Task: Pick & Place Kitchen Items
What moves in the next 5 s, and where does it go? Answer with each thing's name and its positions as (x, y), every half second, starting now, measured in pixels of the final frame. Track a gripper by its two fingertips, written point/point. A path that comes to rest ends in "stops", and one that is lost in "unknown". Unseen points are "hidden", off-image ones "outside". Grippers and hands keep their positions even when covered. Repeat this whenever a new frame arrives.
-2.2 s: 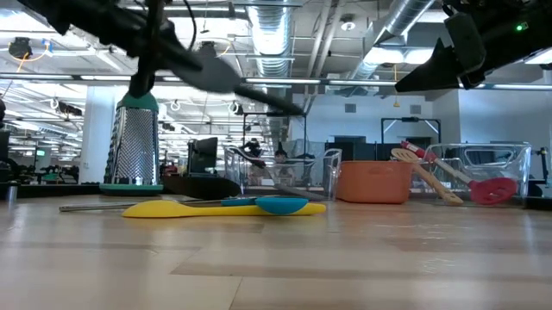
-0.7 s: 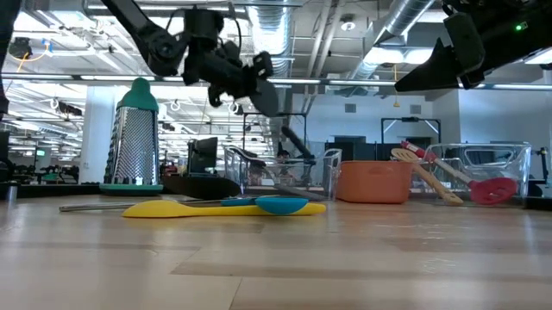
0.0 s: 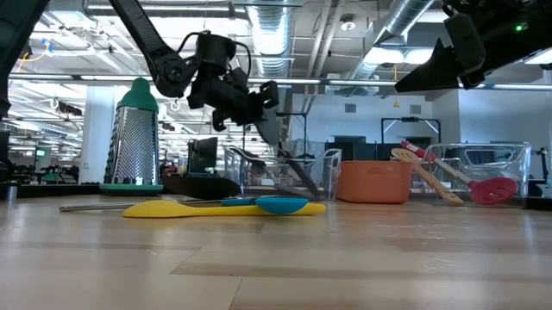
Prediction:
gray spatula: (285, 150) (277, 168) (273, 164) (268, 160) stops
robot's left gripper: (266, 118)/(268, 117) (251, 111)/(266, 105) (231, 73)/(242, 63) (197, 86)/(205, 69) (174, 102)/(170, 92) (180, 101)/(175, 102) (189, 100)/(185, 105) (195, 103)/(192, 109) (182, 149)/(178, 162) (200, 161)/(198, 179) (198, 175)/(199, 188)

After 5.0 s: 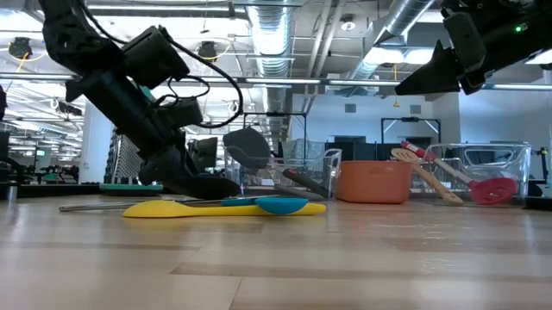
black spatula with wooden neck: (202, 187) (203, 186) (185, 171) (171, 152) (157, 133) (162, 99) (171, 66) (193, 35) (197, 27) stops
robot's left gripper: (198, 175)/(199, 188) (204, 192)/(206, 202) (172, 185)/(172, 185) (155, 146)/(155, 146) (146, 133)/(146, 133) (166, 76)/(166, 76) (170, 43)/(170, 43) outside outside stops
robot's right gripper: (396, 91)/(396, 91) (396, 91)/(396, 91) (396, 91)/(396, 91) (396, 92)/(396, 92) (396, 92)/(396, 92) (394, 93)/(394, 93) (366, 103)/(366, 103) (306, 75)/(306, 75) (226, 80)/(237, 84) (181, 68)/(197, 75) (178, 67)/(185, 70)

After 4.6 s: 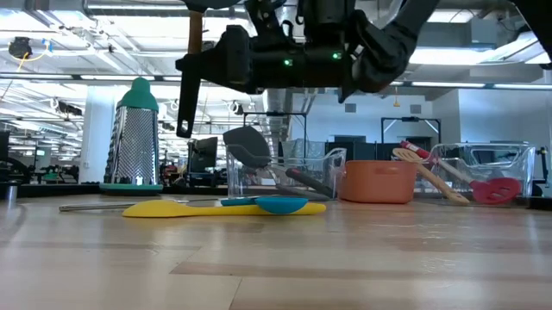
black spatula with wooden neck: (197, 26) (194, 27) (192, 29) (190, 30) (224, 44) (265, 82) (288, 111) (278, 151) (273, 155) stops
robot's left gripper: outside outside outside outside outside outside outside outside outside outside (174, 38)/(168, 31)
robot's right gripper: (176, 64)/(192, 72) (180, 68)/(183, 70) (181, 68)/(183, 70) (181, 69)/(184, 70) (218, 84)/(221, 84) (280, 107)/(282, 106) (303, 139)/(305, 138) (297, 149)/(306, 145) (287, 114)/(296, 108) (315, 66)/(315, 66) outside

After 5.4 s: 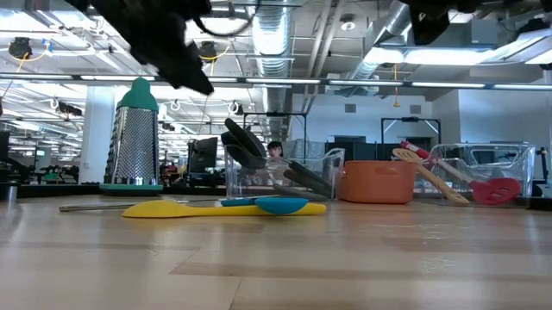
metal table knife: (147, 205) (147, 205) (147, 205) (147, 205) (149, 205) (156, 204) (174, 174) (206, 102) (268, 47) (328, 50) (345, 67)
robot's left gripper: (211, 91)/(208, 87) (216, 148)/(212, 145) (219, 186)/(207, 184) (222, 189)/(211, 188) (221, 211)/(211, 213) (218, 212)/(215, 213) (215, 203)/(214, 203) (250, 93)/(249, 93) outside (343, 23)/(344, 21) (358, 44)/(359, 42)

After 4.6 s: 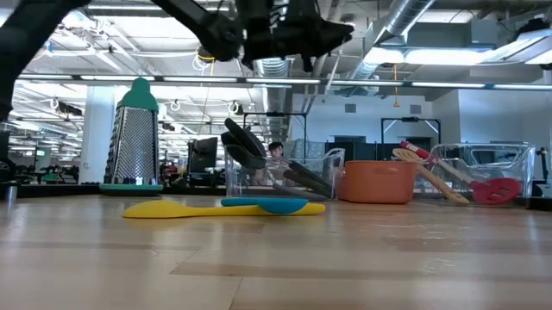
metal table knife: (340, 53) (346, 71) (319, 51) (292, 32) (280, 24) (280, 24) (291, 33) (309, 48) (328, 63) (356, 123) (366, 157)
robot's left gripper: (350, 29)/(351, 27) (360, 43)/(360, 41) outside outside outside outside outside outside outside outside outside
robot's right gripper: outside outside (385, 62)/(385, 62) (333, 20)/(333, 20) (293, 24)/(295, 31) (270, 15)/(279, 29) (274, 20)/(276, 22) (275, 19)/(276, 20) (317, 54)/(318, 54) (355, 132)/(357, 132) (367, 171)/(369, 171)

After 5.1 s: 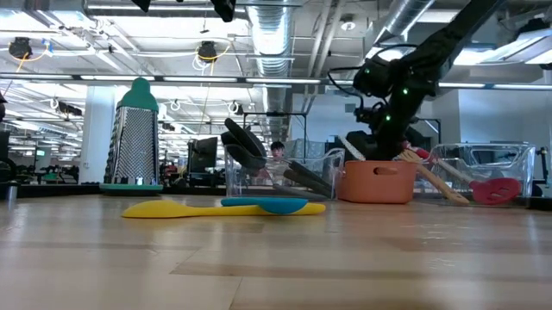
blue silicone spoon: (267, 204) (267, 204) (267, 204) (267, 204) (267, 204) (267, 204) (266, 204) (265, 204) (263, 200) (271, 144) (273, 44)
robot's left gripper: outside outside (247, 22)/(246, 21) (259, 88)/(259, 88) (259, 149)/(259, 149) (262, 181)/(252, 184) (251, 195)/(227, 201) (258, 208)/(242, 212) (252, 209)/(245, 211) (265, 164)/(265, 164) (283, 27)/(283, 27)
robot's right gripper: (365, 171)/(369, 170) (348, 101)/(356, 104) (358, 10)/(358, 11) outside outside outside outside outside outside outside outside

